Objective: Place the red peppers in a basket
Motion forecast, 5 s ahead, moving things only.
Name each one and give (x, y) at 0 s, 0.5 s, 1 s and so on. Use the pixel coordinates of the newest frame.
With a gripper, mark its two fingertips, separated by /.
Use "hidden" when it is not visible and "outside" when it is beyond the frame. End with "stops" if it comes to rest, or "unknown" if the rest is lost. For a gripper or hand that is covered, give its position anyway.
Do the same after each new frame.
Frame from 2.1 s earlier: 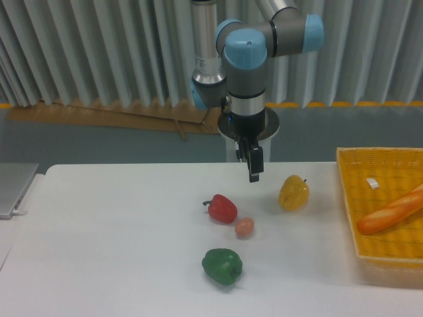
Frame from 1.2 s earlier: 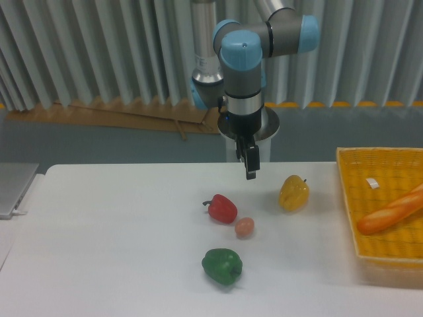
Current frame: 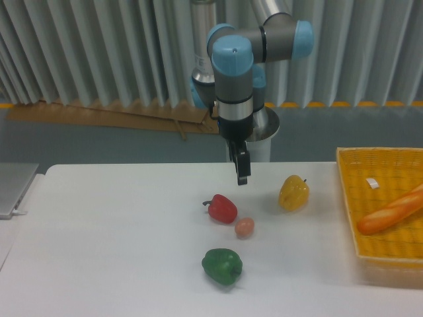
gripper: (243, 181)/(235, 159) (212, 227)/(212, 201) (228, 254)/(229, 227) (225, 242)/(222, 216) (205, 211)/(203, 185) (213, 211)/(217, 184) (230, 223)/(239, 196) (228, 221)/(235, 194) (215, 221)/(222, 194) (219, 220)/(223, 198) (224, 215)/(226, 204)

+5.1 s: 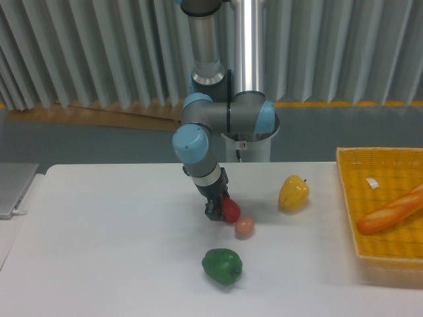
red bell pepper: (226, 208) (237, 201) (248, 188) (265, 172) (298, 159) (335, 152) (362, 147) (383, 161) (393, 180) (391, 183) (377, 169)
gripper: (224, 215)/(226, 205) (236, 207)/(236, 197) (247, 194)/(246, 184) (259, 175)/(257, 166) (299, 164)/(297, 155) (334, 157)/(333, 148) (359, 150)/(359, 142) (383, 166)/(382, 157) (393, 184)/(392, 176) (394, 189)/(391, 167) (397, 191)/(393, 167)

